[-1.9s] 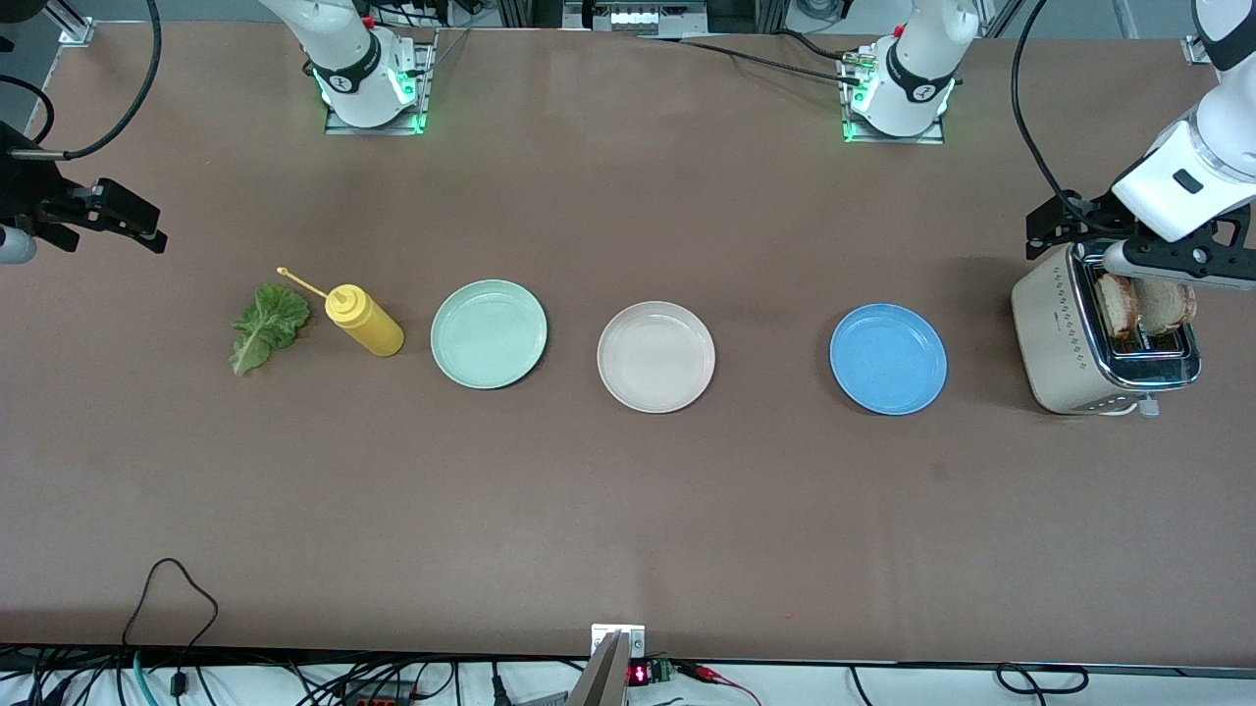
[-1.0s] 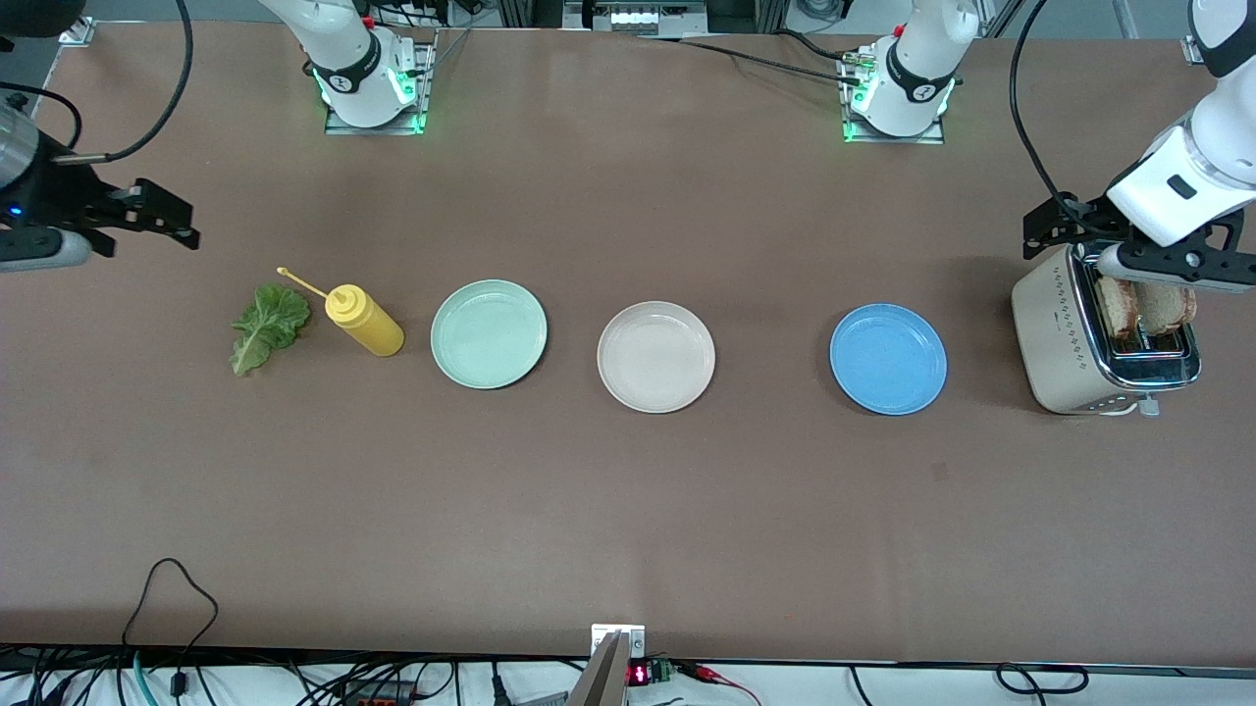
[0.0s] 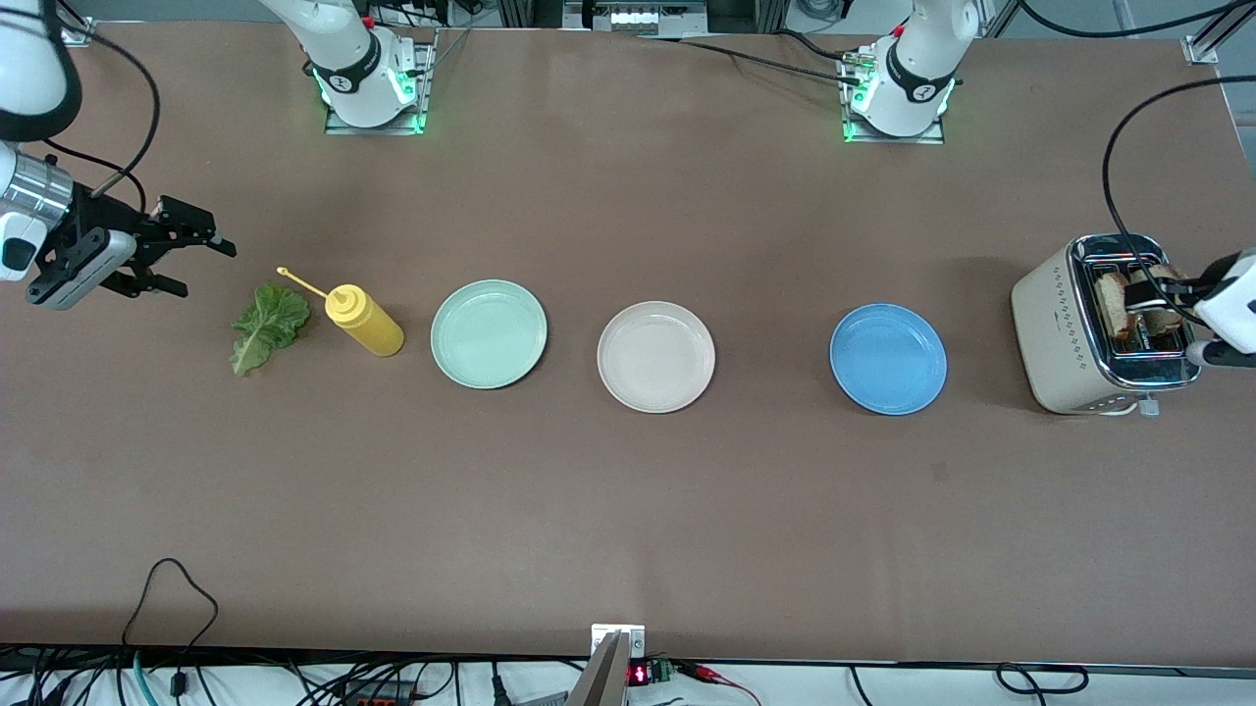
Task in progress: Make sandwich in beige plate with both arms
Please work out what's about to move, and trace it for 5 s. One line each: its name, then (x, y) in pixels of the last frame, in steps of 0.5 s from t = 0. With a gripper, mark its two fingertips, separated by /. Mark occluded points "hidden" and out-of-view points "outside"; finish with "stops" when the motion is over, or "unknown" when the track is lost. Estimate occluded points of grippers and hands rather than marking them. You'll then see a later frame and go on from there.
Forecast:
yellow mustard bottle: (363, 320) (363, 320) (363, 320) (363, 320) (363, 320) (363, 320) (363, 320) (367, 322) (364, 327) (360, 335) (356, 355)
bread slice: (1117, 306) (1117, 306) (1117, 306) (1117, 306) (1107, 291) (1091, 275) (905, 280) (764, 329) (669, 351) (652, 349) (647, 348)
robot's left gripper: (1131, 306)/(1207, 310) (1109, 318)/(1178, 322) (1108, 303)/(1148, 305) (1119, 296)/(1125, 297) (1167, 270)/(1174, 270) (1112, 246)/(1119, 247) (927, 268)/(932, 270) (781, 322)/(784, 324) (693, 342)/(694, 344) (668, 334)/(669, 336) (666, 332)/(675, 344)
robot's right gripper: (187, 291)/(231, 254) (213, 324)/(240, 274) (263, 340)/(281, 288) (303, 343)/(318, 291) (323, 347)/(337, 296) (351, 352)/(364, 302) (367, 355)/(379, 305) (378, 355)/(390, 305) (387, 347)/(394, 316) (381, 355)/(388, 325) (380, 372)/(385, 348)

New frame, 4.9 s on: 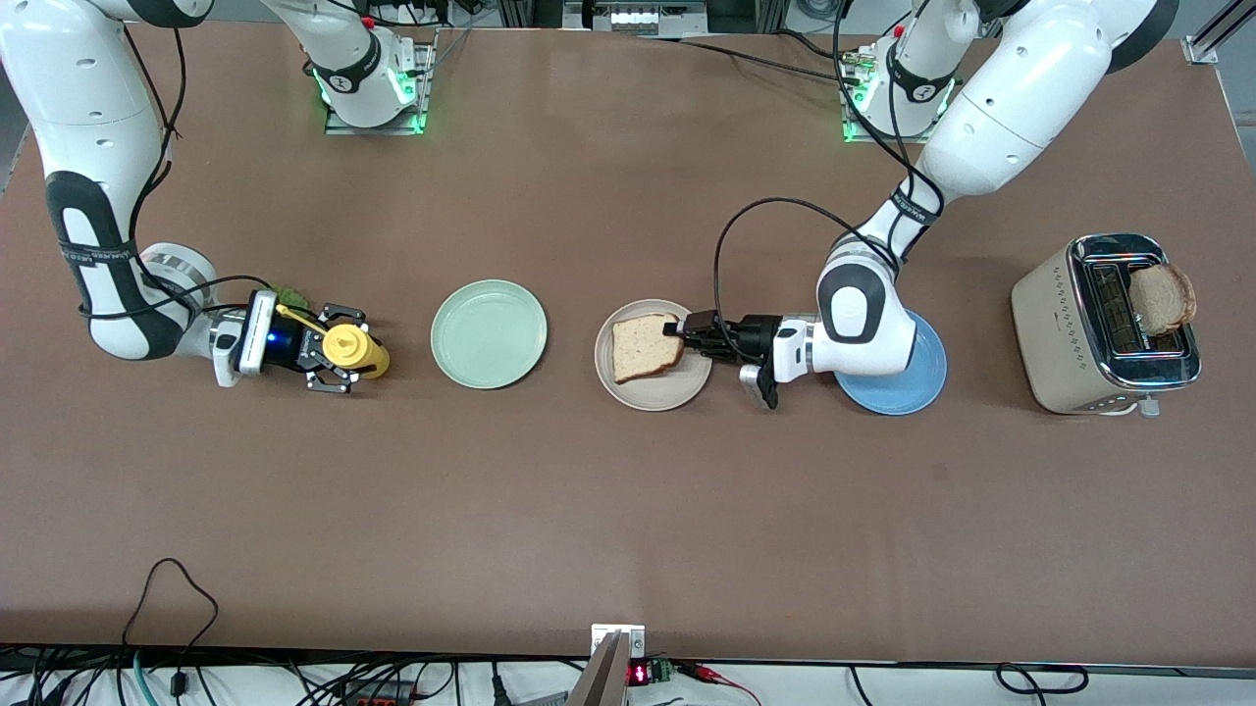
yellow mustard bottle: (355, 351) (359, 370) (371, 388) (423, 397) (469, 381) (516, 346) (557, 323) (576, 329) (579, 337) (527, 340) (478, 337)
robot's left gripper: (663, 331)/(670, 340) (695, 330)/(715, 362) (739, 323)/(765, 359) (824, 311)/(864, 343) (899, 304)/(956, 325) (958, 293)/(1029, 313) (1004, 355)/(1085, 371) (1022, 387)/(1104, 397) (1001, 310)/(1081, 315) (1006, 286)/(1085, 290) (1001, 284)/(1080, 288)
robot's right gripper: (381, 368)/(385, 344) (375, 392)/(380, 366) (387, 408)/(393, 384) (421, 418)/(428, 394) (467, 406)/(473, 383) (507, 373)/(512, 353) (546, 351)/(546, 333) (564, 356)/(561, 340) (566, 363)/(565, 347) (529, 367)/(535, 346) (467, 367)/(475, 344)

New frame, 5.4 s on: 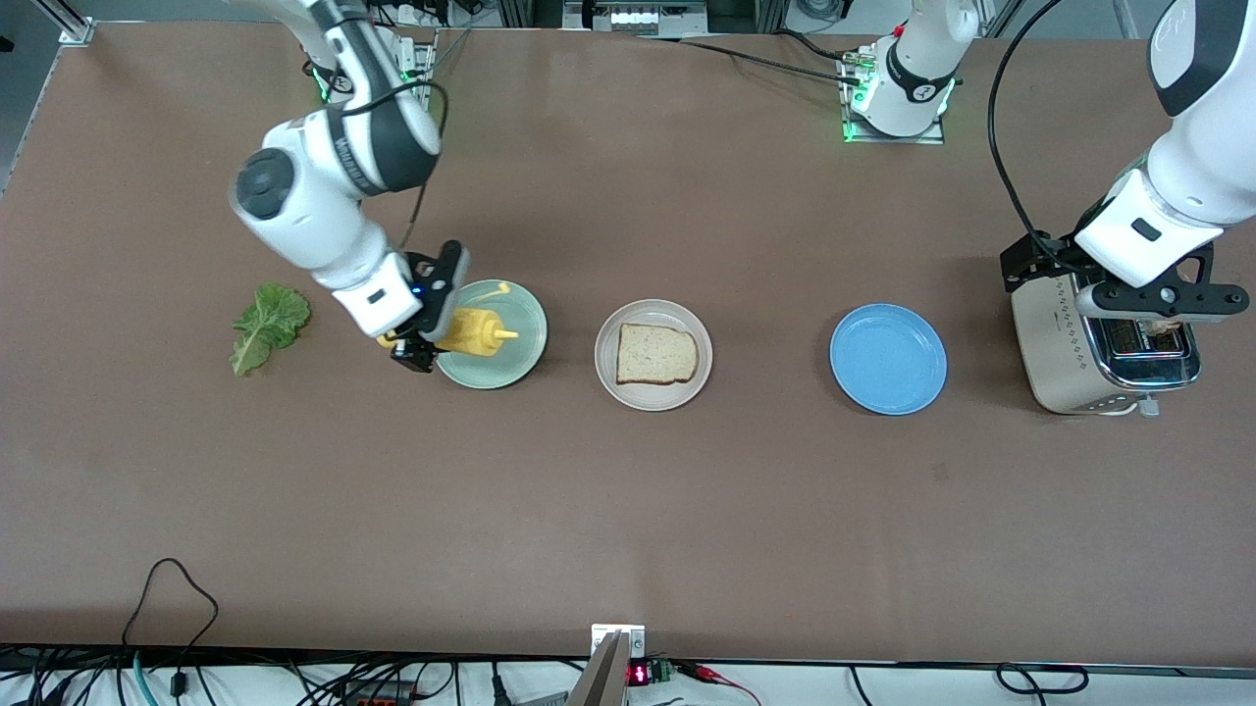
yellow mustard bottle: (446, 329) (398, 327) (367, 305) (366, 313) (368, 324) (361, 326) stops
robot's right gripper: (446, 355)/(454, 332) (404, 350)/(410, 326) (391, 325)/(395, 301) (393, 329)/(396, 307) (394, 339)/(397, 314) (364, 356)/(371, 306) (306, 347)/(313, 297) (254, 349)/(259, 297) (197, 350)/(209, 300) (159, 334)/(198, 310) (188, 350)/(240, 343)

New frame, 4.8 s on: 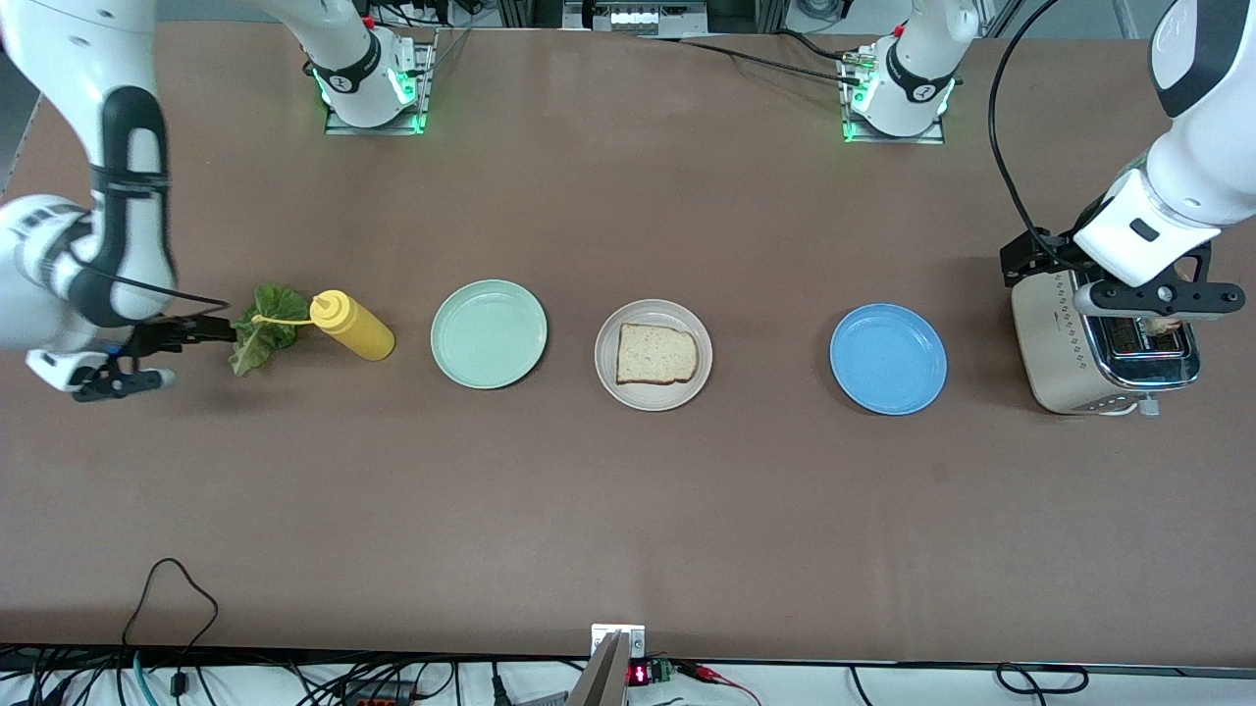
green lettuce leaf: (269, 326) (269, 326) (270, 323) (272, 322) (244, 320) (187, 320) (260, 322) (376, 325) (491, 329) (560, 339) (614, 350)
robot's right gripper: (178, 345)/(229, 336) (186, 354)/(239, 348) (208, 360)/(257, 356) (233, 361)/(253, 358) (226, 360)/(228, 360) (184, 361)/(185, 359) (210, 344)/(212, 341) (378, 313)/(378, 310) (546, 319)/(546, 316) (637, 346)/(637, 344) (663, 357)/(663, 355)

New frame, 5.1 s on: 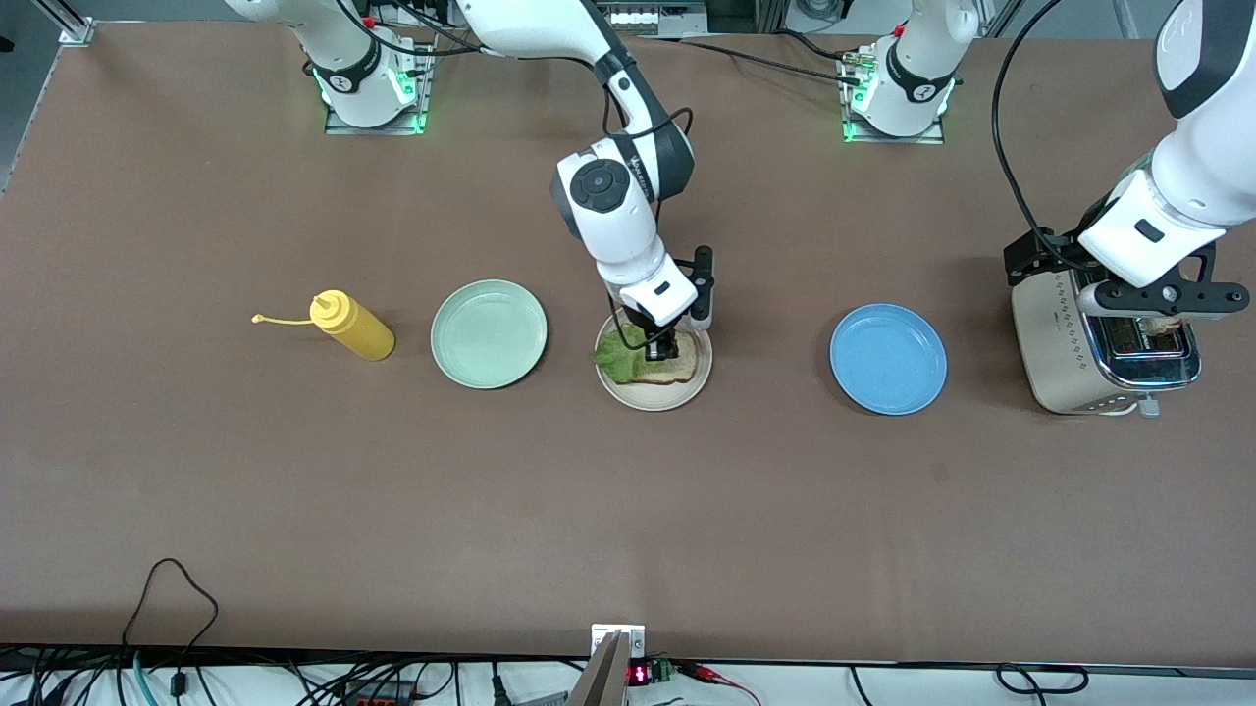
bread slice: (1160, 302) (1160, 302) (1160, 302) (1160, 302) (1160, 302) (1160, 302) (1158, 299) (1170, 287) (1124, 274) (996, 269) (809, 309)
robot's left gripper: (1012, 279)/(1090, 280) (1019, 280)/(1096, 281) (1058, 291)/(1133, 289) (1123, 292)/(1196, 300) (1174, 302)/(1246, 306) (1165, 301)/(1225, 305) (1163, 303)/(1174, 304) (1187, 287)/(1196, 288) (1217, 261)/(1227, 263) (1036, 266)/(1042, 270) (833, 309)/(836, 311)
robot's right gripper: (671, 357)/(671, 355) (682, 371)/(685, 355) (650, 382)/(680, 333) (577, 340)/(633, 294) (490, 359)/(554, 325) (397, 384)/(465, 360) (244, 354)/(321, 347) (177, 275)/(256, 277) (137, 242)/(219, 241) (132, 227)/(213, 230) (112, 208)/(192, 213)

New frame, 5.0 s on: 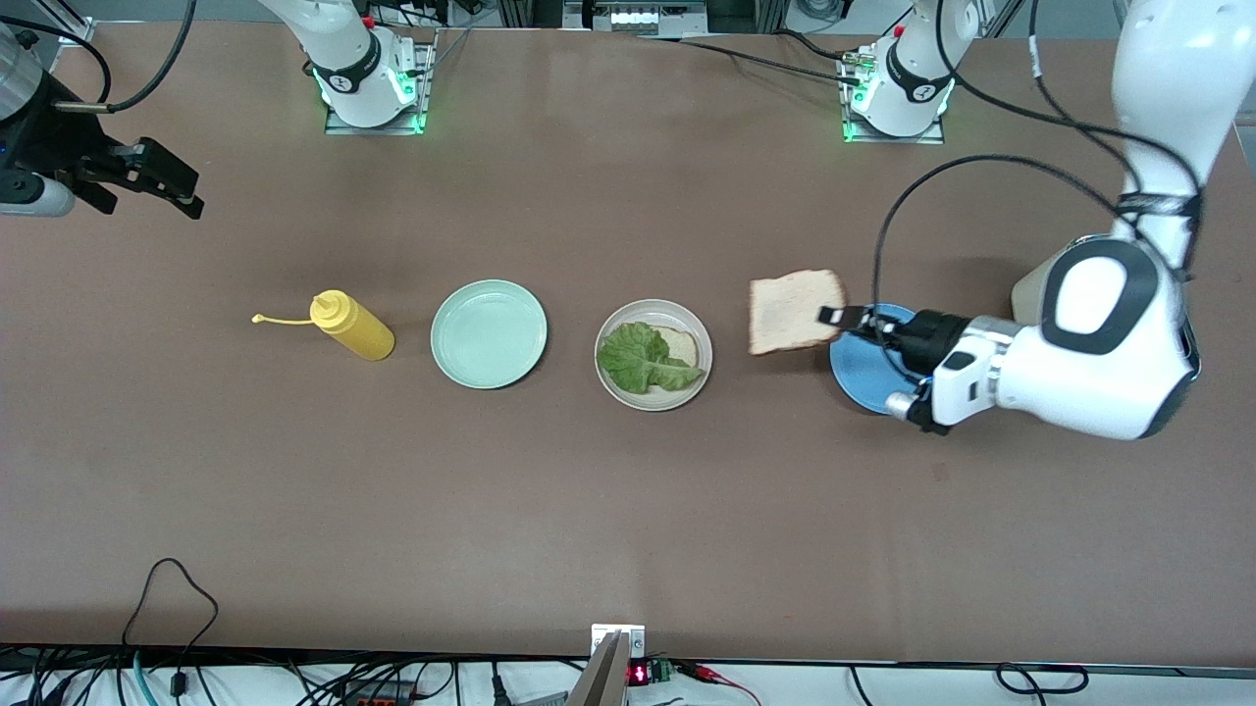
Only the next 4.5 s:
bread slice: (795, 312) (706, 343) (673, 356) (662, 359) stops
robot's left gripper: (823, 312)/(826, 314) (721, 349)/(724, 351) (690, 351)/(692, 354) (681, 356)/(684, 359) (690, 349)/(705, 369) (733, 344)/(757, 382) (813, 331)/(839, 376) (881, 295)/(934, 330) (971, 268)/(1049, 284) (1010, 260)/(1089, 266)

